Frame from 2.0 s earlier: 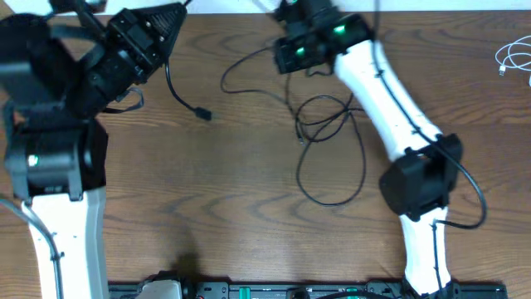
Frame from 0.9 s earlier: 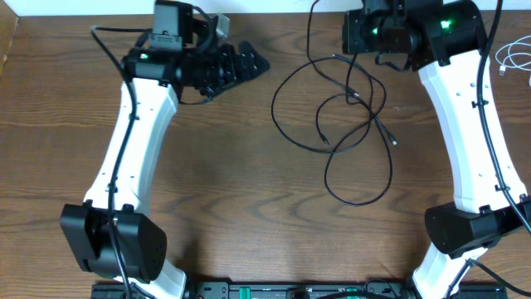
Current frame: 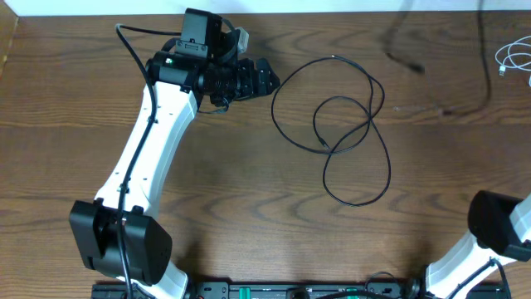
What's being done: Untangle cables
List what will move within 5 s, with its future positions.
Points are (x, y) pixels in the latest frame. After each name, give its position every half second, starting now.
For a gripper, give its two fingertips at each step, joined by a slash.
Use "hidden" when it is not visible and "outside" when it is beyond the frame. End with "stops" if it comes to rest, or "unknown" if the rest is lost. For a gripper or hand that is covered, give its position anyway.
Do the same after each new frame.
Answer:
long black cable: (336, 126) (336, 126) (336, 126) (336, 126) (336, 126) (336, 126) (336, 126) (336, 126) (335, 126) (364, 108) (412, 78)
short black cable: (446, 60) (495, 127) (524, 167) hidden hidden (503, 272) stops
robot's left gripper: (245, 91)/(278, 83) (245, 91)/(277, 83) (244, 91)/(277, 83) (244, 91)/(277, 83) (244, 84)/(276, 76) (214, 83)/(245, 70) stops
robot's right gripper: outside outside outside outside (508, 34)/outside (390, 75)/(427, 80) (353, 106)/(383, 101) (358, 114)/(387, 113) (358, 115)/(376, 116) (365, 115)/(365, 115) (382, 65)/(382, 65)

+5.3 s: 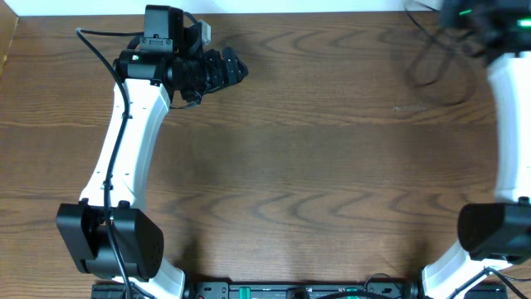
long black cable: (441, 60) (494, 75) (493, 86) (490, 90) stops
short black cable: (503, 272) (503, 272) (502, 279) (501, 287) (501, 287) hidden hidden (501, 287) hidden (501, 287) (501, 287)
robot's right gripper: outside outside outside (499, 4)/outside (391, 7)/(436, 1) (383, 71)/(431, 61) (399, 89)/(454, 79) (406, 90)/(465, 66) (390, 147)/(441, 131) (381, 173)/(427, 159) (381, 174)/(427, 159)

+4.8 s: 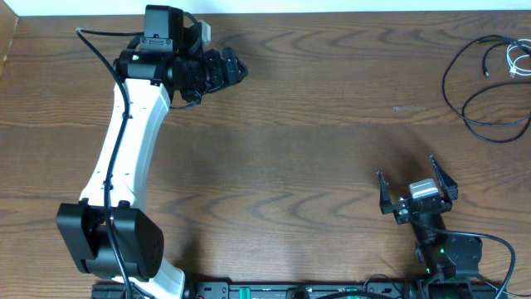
robot's left gripper: (214, 84)/(245, 71) (214, 84)/(245, 71) (214, 85)/(245, 72) (202, 74)/(237, 68) (155, 109)/(195, 111) (158, 154)/(199, 160) (160, 166)/(200, 172) stops

